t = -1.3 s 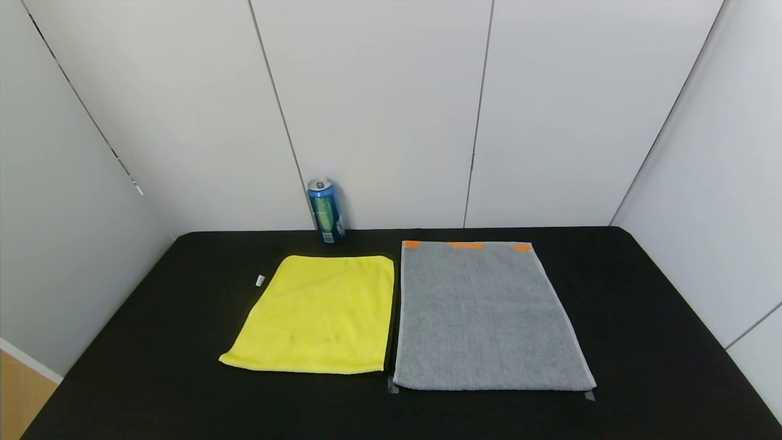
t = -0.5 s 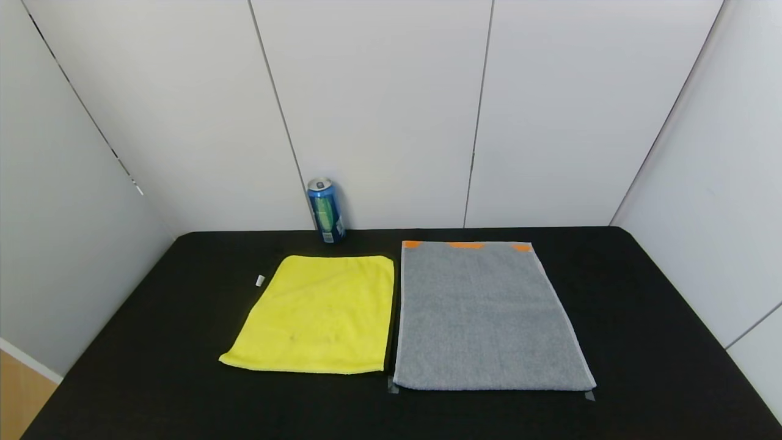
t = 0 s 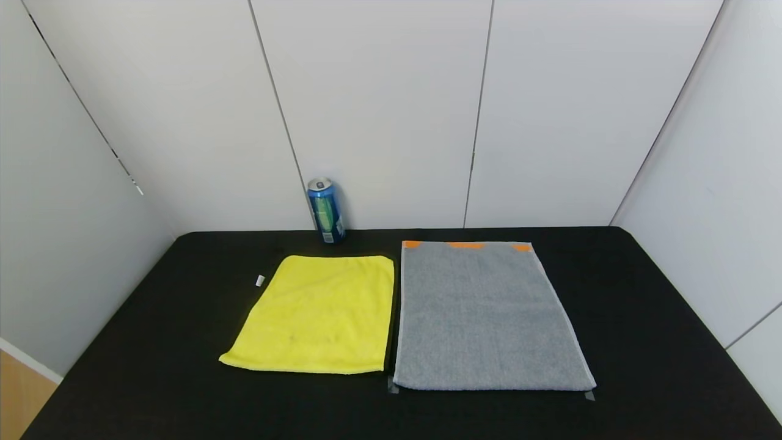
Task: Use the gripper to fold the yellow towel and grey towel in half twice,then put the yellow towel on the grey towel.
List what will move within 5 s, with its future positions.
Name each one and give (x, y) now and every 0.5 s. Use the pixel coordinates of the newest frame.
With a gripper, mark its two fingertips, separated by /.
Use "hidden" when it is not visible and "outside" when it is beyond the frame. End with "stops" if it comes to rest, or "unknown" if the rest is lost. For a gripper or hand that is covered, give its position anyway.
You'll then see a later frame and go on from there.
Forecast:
robot's left gripper: outside outside outside outside outside (49, 240)/(119, 256) (191, 229)/(253, 244) (270, 252)/(325, 267) (318, 291)/(369, 306) (352, 326)/(402, 339) (370, 355)/(420, 368)
robot's right gripper: outside outside outside outside outside outside (738, 266)/outside (674, 278)/(739, 288) (636, 298)/(693, 310) (614, 316)/(667, 329) (601, 317)/(651, 330)

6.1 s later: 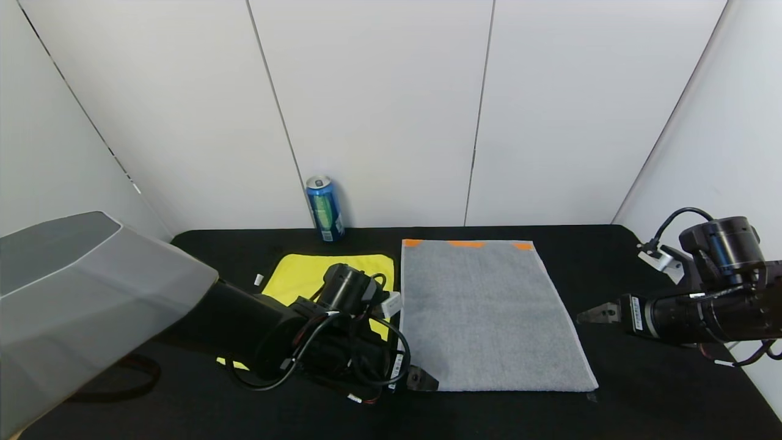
robot's left gripper: (386, 371)/(433, 385) (391, 373)/(438, 387) (397, 374)/(444, 390) (406, 378)/(433, 387) (417, 381)/(419, 382) (415, 379)/(417, 380) (416, 372)/(418, 372) stops
robot's right gripper: (583, 321)/(630, 334) (583, 323)/(630, 336) (585, 322)/(632, 337) (585, 323)/(632, 338) (583, 325)/(630, 340) (576, 327)/(622, 344) (564, 345)/(608, 361) (557, 353)/(602, 369) (550, 359)/(596, 373) (550, 364)/(598, 377) (557, 370)/(585, 377)

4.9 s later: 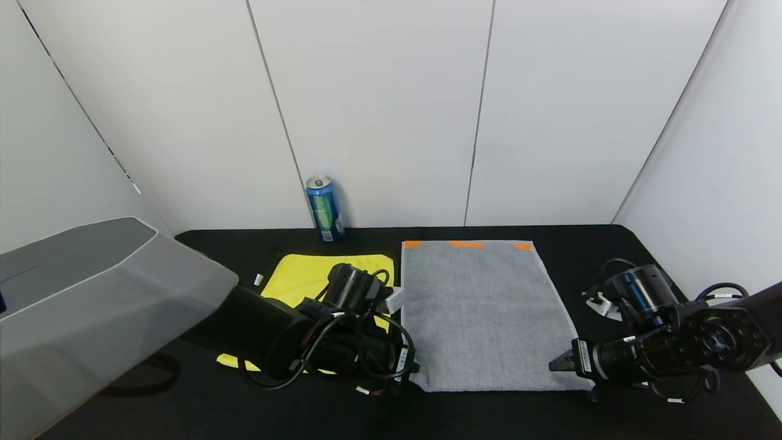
grey towel with orange marks: (484, 320) (484, 320) (484, 320) (484, 320) (485, 327) (487, 346) (485, 344) (481, 331) (478, 322) (479, 317) (478, 314)
robot's left gripper: (412, 368)/(415, 368) (413, 368)/(415, 369) (412, 367)/(415, 368) (408, 361)/(411, 362) (395, 369)/(398, 369) (376, 388)/(379, 389) (368, 382)/(371, 383) (388, 344)/(391, 345) (399, 324)/(401, 324) (391, 293)/(394, 293) (399, 285)/(401, 285)
robot's right gripper: (553, 368)/(589, 377) (570, 373)/(572, 374) (572, 372)/(575, 373) (578, 366)/(581, 366) (590, 375)/(593, 376) (601, 403)/(604, 404) (605, 402)/(608, 403) (589, 363)/(592, 364) (584, 334)/(587, 335) (572, 315)/(575, 316) (560, 298)/(562, 299)

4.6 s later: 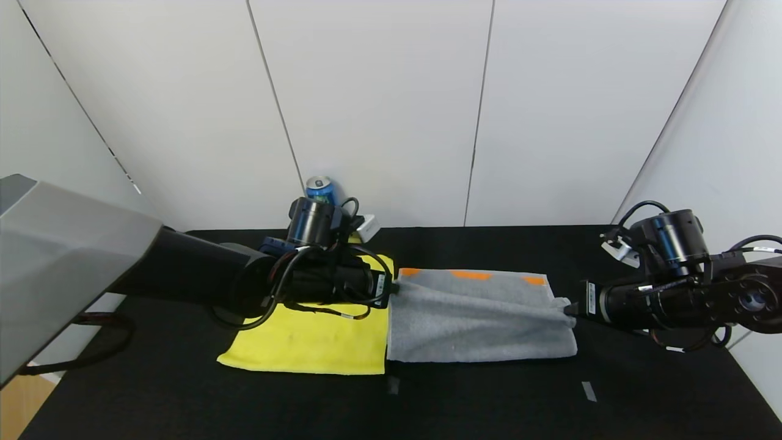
robot's left gripper: (393, 289)/(395, 289) (398, 285)/(400, 286) (397, 286)/(399, 286) (395, 282)/(397, 283) (394, 277)/(397, 278) (394, 270)/(396, 271) (385, 268)/(408, 277) (372, 253)/(406, 264) (361, 239)/(400, 250) stops
robot's right gripper: (569, 313)/(572, 314) (558, 297)/(560, 298) (557, 295)/(560, 296) (552, 293)/(564, 297) (547, 280)/(578, 290) (542, 277)/(580, 289) (541, 277)/(582, 291) (540, 283)/(583, 297) (529, 302)/(572, 314) (527, 306)/(570, 318) (534, 311)/(561, 318)

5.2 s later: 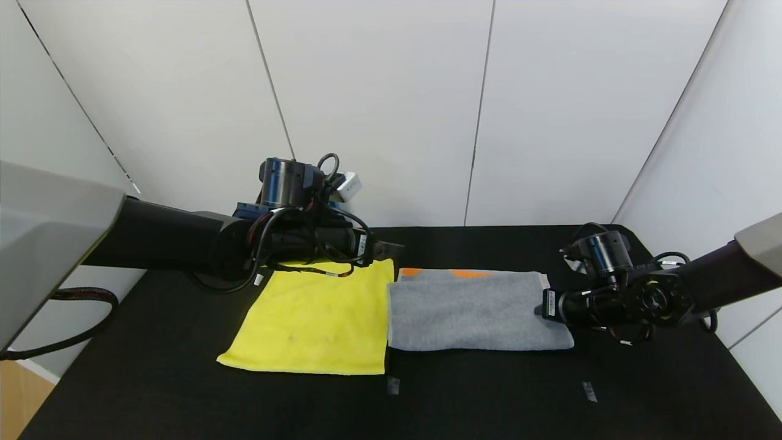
grey towel with orange marks: (475, 312) (475, 312) (489, 307) (506, 303) (504, 304) (494, 304) (483, 303) (473, 305) stops
robot's left gripper: (360, 238)/(401, 249) (360, 237)/(401, 249) (358, 237)/(399, 248) (358, 236)/(399, 247) (357, 234)/(398, 245) (353, 233)/(394, 244) (351, 230)/(392, 241) (346, 225)/(388, 235) (343, 221)/(385, 231) stops
robot's right gripper: (538, 313)/(556, 317) (546, 315)/(549, 316) (560, 305)/(563, 306) (587, 287)/(590, 288) (577, 293)/(581, 294) (539, 285)/(542, 285) (500, 276)/(504, 277) (465, 300)/(468, 300) (447, 315)/(450, 315) (436, 322)/(445, 321) (426, 315)/(458, 311)

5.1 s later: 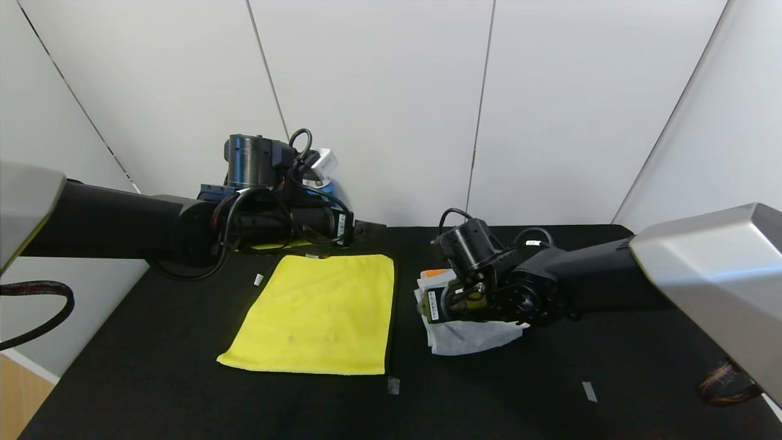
robot's right gripper: (423, 308)/(459, 304) (436, 276)/(481, 274) (496, 274)/(544, 282) (519, 291)/(567, 307) (515, 291)/(561, 323) (507, 305)/(551, 341) (509, 311)/(544, 339) (524, 322)/(527, 324) (522, 317)/(525, 319) (509, 292)/(512, 294) (482, 286)/(485, 287)

